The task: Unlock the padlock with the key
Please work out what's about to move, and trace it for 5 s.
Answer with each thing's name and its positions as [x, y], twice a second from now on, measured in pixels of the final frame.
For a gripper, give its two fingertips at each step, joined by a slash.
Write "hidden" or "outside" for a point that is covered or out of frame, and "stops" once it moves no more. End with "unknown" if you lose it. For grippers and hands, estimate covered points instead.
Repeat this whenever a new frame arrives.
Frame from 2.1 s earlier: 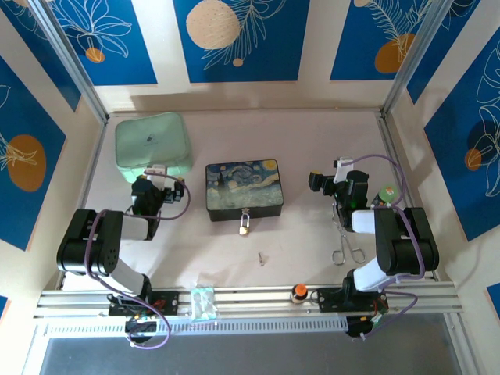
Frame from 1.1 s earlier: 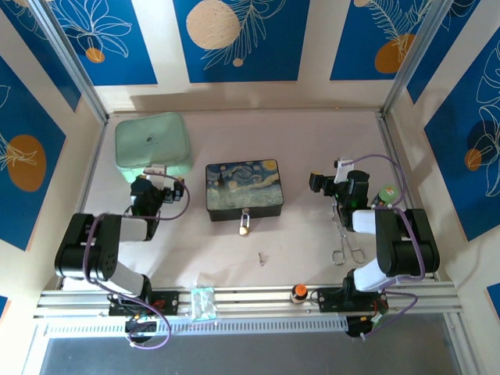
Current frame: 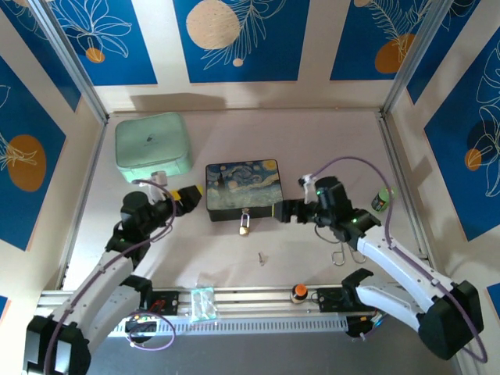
small metal key: [261, 259] [261, 259] hidden hidden hidden [262, 250] [262, 237] [263, 236] [262, 234] [261, 232] [257, 217]
robot's left gripper: [183, 191]/[200, 187] [213, 222]/[231, 222] [217, 226]/[235, 226] [215, 228]/[233, 226] [214, 230]/[233, 228] [227, 229]/[241, 229] [247, 226]/[256, 226] [256, 226]/[261, 227] [262, 225]/[264, 225] [263, 226]/[263, 226] [250, 203]/[250, 203]
robot's right gripper: [277, 207]/[299, 204] [261, 250]/[277, 244] [260, 261]/[272, 256] [262, 260]/[268, 257] [255, 256]/[255, 256] [269, 250]/[269, 250] [264, 238]/[264, 238] [265, 232]/[265, 232] [264, 233]/[264, 233] [265, 232]/[265, 232] [265, 210]/[274, 212]

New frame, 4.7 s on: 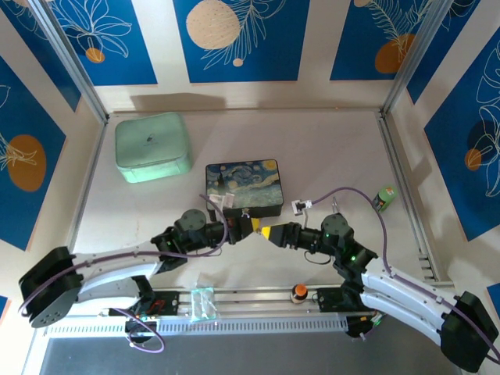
small metal key: [260, 231] [255, 207] [249, 204] [250, 202] [250, 202] [250, 202] [250, 202] [251, 202] [263, 204] [270, 215] [271, 218]
robot's left gripper: [258, 222]/[258, 222] [250, 199]/[251, 199] [247, 194]/[248, 194] [248, 193]/[248, 193] [248, 194]/[249, 193] [248, 194]/[248, 194] [248, 193]/[248, 193] [241, 195]/[247, 193] [221, 208]/[243, 211] [229, 228]/[246, 233] [234, 227]/[248, 230]
robot's right gripper: [263, 228]/[270, 227] [259, 202]/[265, 204] [250, 202]/[250, 202] [254, 198]/[254, 198] [252, 198]/[252, 198] [252, 198]/[252, 198] [251, 199]/[251, 199] [253, 200]/[253, 200] [267, 203]/[267, 204] [273, 214]/[273, 214] [275, 219]/[275, 219]

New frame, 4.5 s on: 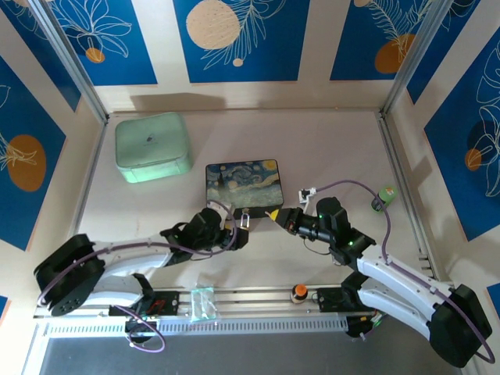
small metal key: [270, 215] [271, 218] [272, 222] [272, 226] [265, 234] [264, 232] [266, 230] [264, 231] stops
brass padlock: [245, 225] [245, 225] [245, 225] [246, 224] [250, 220] [253, 217] [250, 219] stops
robot's left gripper: [229, 228]/[246, 233] [235, 227]/[248, 230] [244, 225]/[252, 227] [249, 226]/[252, 226] [253, 223]/[255, 222] [256, 216]/[257, 215] [254, 221]/[256, 220] [251, 222]/[255, 221] [249, 223]/[254, 222] [245, 224]/[253, 223] [251, 224]/[254, 224]
robot's right gripper: [273, 214]/[273, 214] [275, 219]/[275, 219] [276, 220]/[276, 220] [278, 226]/[278, 226] [270, 235]/[270, 235] [267, 234]/[267, 234] [273, 229]/[273, 229] [263, 233]/[263, 233] [262, 233]/[262, 233] [265, 232]/[266, 232] [269, 234]/[269, 234]

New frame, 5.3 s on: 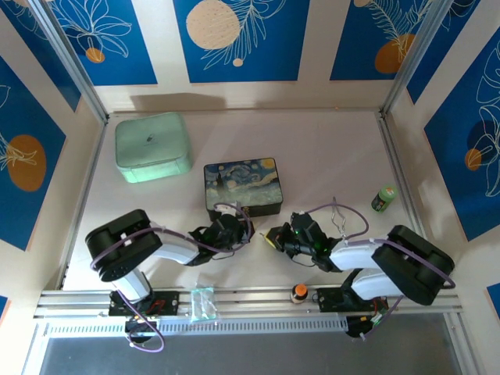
small metal key: [264, 236] [261, 235] [258, 234] [258, 230] [255, 232] [253, 234] [253, 231] [255, 230] [257, 229] stops
brass padlock: [249, 223] [249, 221] [249, 218] [249, 217] [249, 216] [248, 216] [248, 215] stops
robot's left gripper: [250, 226]/[252, 225] [251, 225]/[253, 224] [249, 221]/[251, 220] [250, 218]/[251, 218] stops
robot's right gripper: [267, 235]/[267, 235] [262, 237]/[262, 237] [262, 234]/[262, 234] [262, 229]/[262, 229] [259, 231]/[259, 231] [258, 234]/[258, 234] [258, 231]/[258, 231] [259, 229]/[259, 229] [261, 228]/[261, 228] stops

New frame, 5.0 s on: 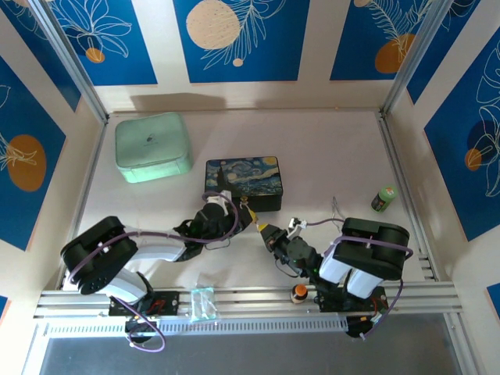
small metal key: [258, 226] [257, 227] [258, 227] [258, 226] [259, 225] [259, 219] [260, 217] [264, 218] [264, 221] [269, 225] [272, 231]
brass padlock: [251, 213] [248, 215] [250, 214] [251, 213] [252, 211] [251, 207] [250, 206] [255, 210] [256, 213] [261, 217] [265, 222]
Starry Night tin box: [244, 185] [243, 187] [244, 187] [245, 186] [245, 185] [245, 184] [245, 183] [251, 184] [252, 184] [259, 188] [267, 192]
robot's left gripper: [252, 216]/[253, 215] [248, 218]/[250, 217] [248, 219]/[250, 218] [252, 218]/[253, 217] [253, 216]/[254, 215] [253, 211]/[254, 210] [253, 210]/[254, 209] [261, 213]/[262, 212] [259, 218]/[260, 217] [265, 222]/[266, 221] [269, 228]/[270, 227]
robot's right gripper: [262, 225]/[262, 225] [262, 227]/[262, 227] [261, 228]/[261, 228] [262, 227]/[262, 227] [263, 224]/[263, 224] [265, 218]/[265, 218] [265, 216]/[265, 216] [269, 217]/[269, 217] [266, 222]/[266, 222] [272, 224]/[274, 228] [275, 224]/[281, 225]

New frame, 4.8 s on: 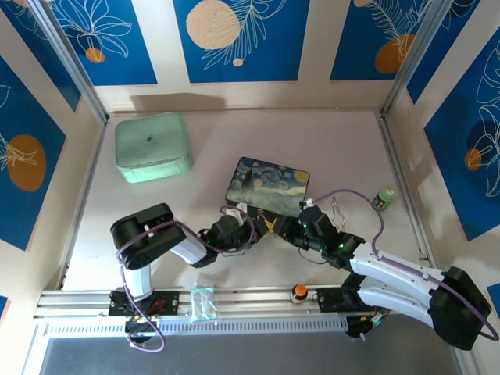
small metal key: [272, 230] [272, 232] [273, 234] [272, 234] [271, 234] hidden [270, 233] [270, 236] [269, 238] [261, 240] [250, 241]
brass padlock: [265, 222] [265, 223] [265, 223] [265, 223] [265, 223] [265, 223] [264, 223] [263, 225] [262, 226] [255, 227] [249, 227]
robot's left gripper: [269, 227]/[270, 226] [268, 229]/[269, 228] [268, 228]/[269, 227] [268, 229]/[269, 228] [268, 229]/[269, 228] [268, 228]/[269, 228] [268, 227]/[269, 226] [268, 228]/[269, 227] [265, 231]/[266, 230] [254, 232]/[255, 231] [248, 230]/[253, 230]
robot's right gripper: [275, 224]/[281, 227] [268, 235]/[274, 232] [275, 236]/[286, 232] [277, 244]/[286, 240] [270, 240]/[279, 234] [269, 237]/[275, 234] [271, 236]/[273, 235] [273, 235]/[277, 234] [274, 236]/[281, 236] [277, 234]/[285, 233] [277, 232]/[285, 231]

